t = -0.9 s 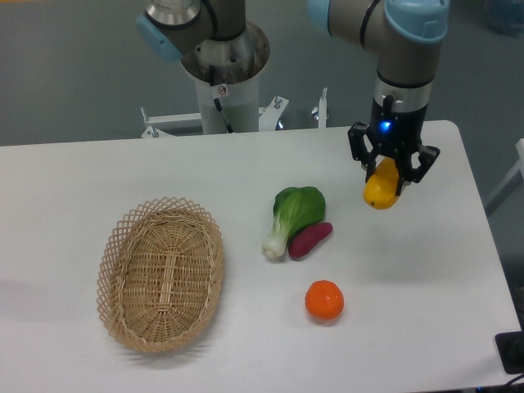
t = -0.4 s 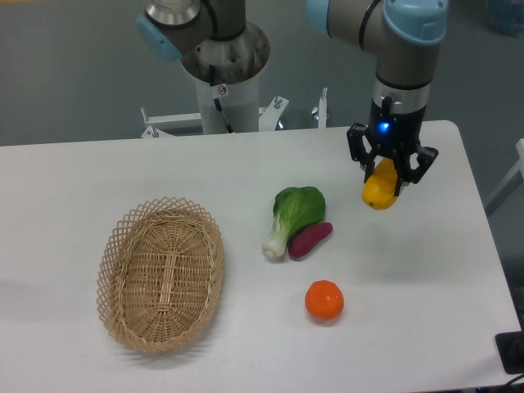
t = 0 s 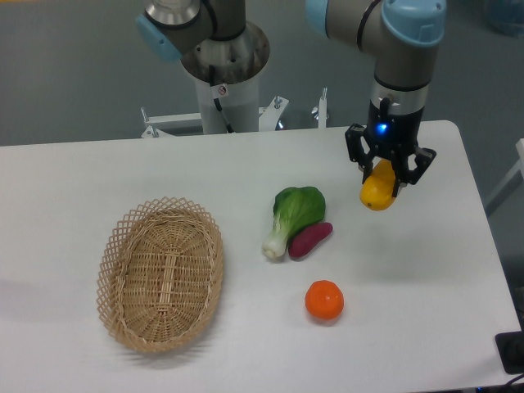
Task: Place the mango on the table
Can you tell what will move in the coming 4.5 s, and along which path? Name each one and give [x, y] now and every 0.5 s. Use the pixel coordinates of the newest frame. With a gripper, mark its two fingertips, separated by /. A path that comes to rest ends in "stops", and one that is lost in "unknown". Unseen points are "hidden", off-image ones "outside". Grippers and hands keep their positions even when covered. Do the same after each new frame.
yellow mango: [380, 186] [380, 197] [397, 242] [403, 278] [386, 280] [381, 282] [384, 281] stops
gripper: [394, 193]/[368, 183] [392, 201]/[366, 190] [412, 250]/[387, 239] [418, 288]/[395, 276] [400, 288]/[378, 275] [395, 286]/[369, 271] [406, 287]/[366, 264] [424, 286]/[381, 263] [417, 248]/[373, 222] [437, 181]/[394, 150]

